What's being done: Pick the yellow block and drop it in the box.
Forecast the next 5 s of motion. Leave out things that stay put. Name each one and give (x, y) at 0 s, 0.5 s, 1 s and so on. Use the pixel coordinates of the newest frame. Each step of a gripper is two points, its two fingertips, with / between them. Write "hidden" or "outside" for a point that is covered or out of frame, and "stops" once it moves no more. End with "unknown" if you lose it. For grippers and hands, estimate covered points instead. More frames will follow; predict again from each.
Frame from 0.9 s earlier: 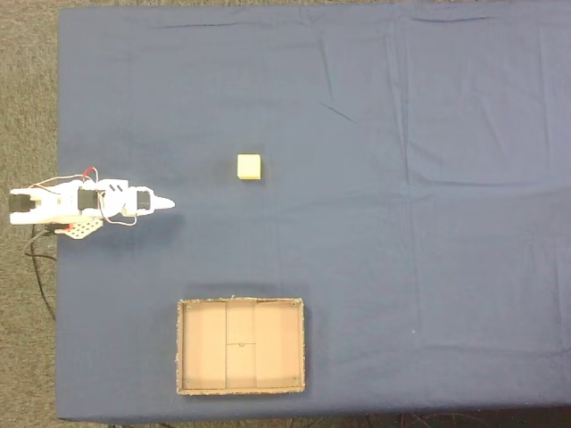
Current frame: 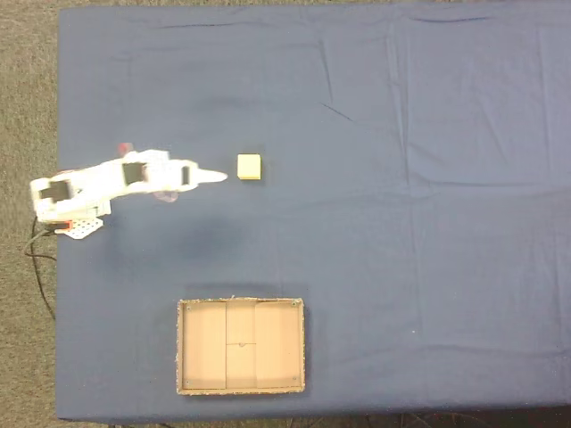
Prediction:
yellow block: (249, 167) (249, 167) (249, 167) (229, 184) (198, 269) (219, 343) (251, 361) (257, 364) stops
gripper: (207, 176)/(186, 179) (229, 163)/(203, 168) (238, 168)/(214, 173) (238, 168)/(222, 172) (190, 278)/(182, 276) (224, 352)/(210, 346) (225, 330)/(211, 326) (187, 195)/(187, 195) (178, 202)/(178, 202) stops

